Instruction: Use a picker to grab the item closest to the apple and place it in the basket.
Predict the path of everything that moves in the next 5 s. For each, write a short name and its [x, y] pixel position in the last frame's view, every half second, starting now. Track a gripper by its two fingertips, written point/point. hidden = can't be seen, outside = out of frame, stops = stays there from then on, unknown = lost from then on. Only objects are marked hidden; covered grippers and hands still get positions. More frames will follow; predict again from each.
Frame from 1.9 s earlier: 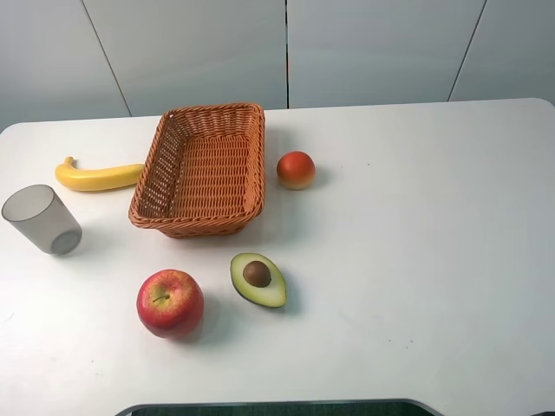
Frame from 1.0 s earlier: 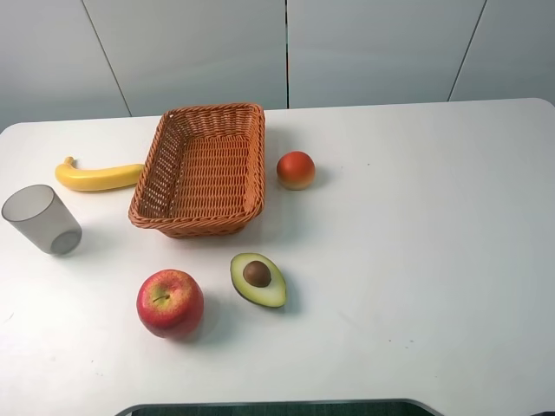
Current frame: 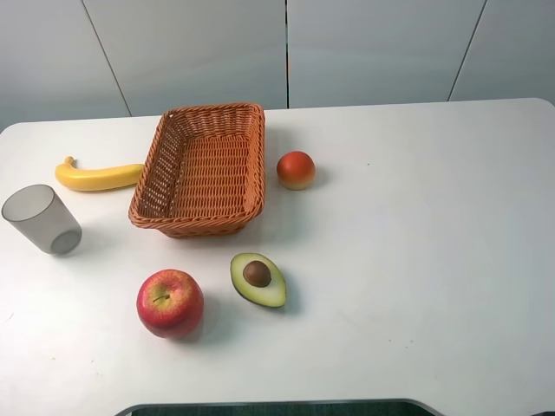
avocado half: [258, 280] [258, 280] [258, 280] [258, 280] [258, 280] [259, 280] [261, 280] [265, 278] [269, 275] [270, 267] [264, 220]
black robot gripper: outside outside [383, 236]/[393, 231] [265, 273]/[289, 264] [239, 288]/[291, 251] [233, 299]/[294, 252] [239, 306]/[293, 258] [248, 304]/[289, 266] [253, 298]/[284, 271] [253, 290]/[285, 263] [244, 241]/[279, 215]

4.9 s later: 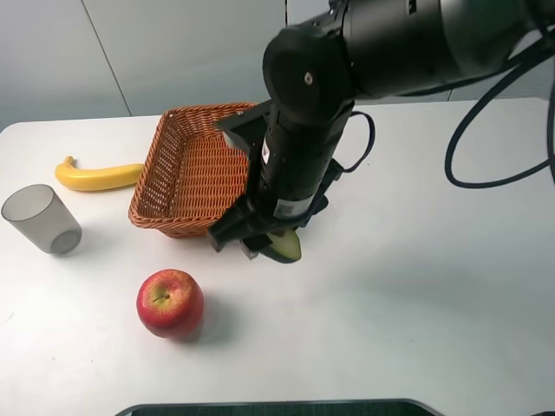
avocado half: [272, 237] [225, 136] [206, 125] [205, 144] [204, 158] [204, 144] [199, 153] [194, 166] stops
black robot gripper: [251, 258]/[287, 232] [204, 153]/[239, 130] [188, 137]/[219, 119] [188, 155]/[217, 139] [187, 169]/[216, 153] [182, 175]/[234, 144] [214, 166]/[271, 136] [272, 158]/[333, 137] [401, 176]/[476, 172] [510, 168]/[545, 173] outside

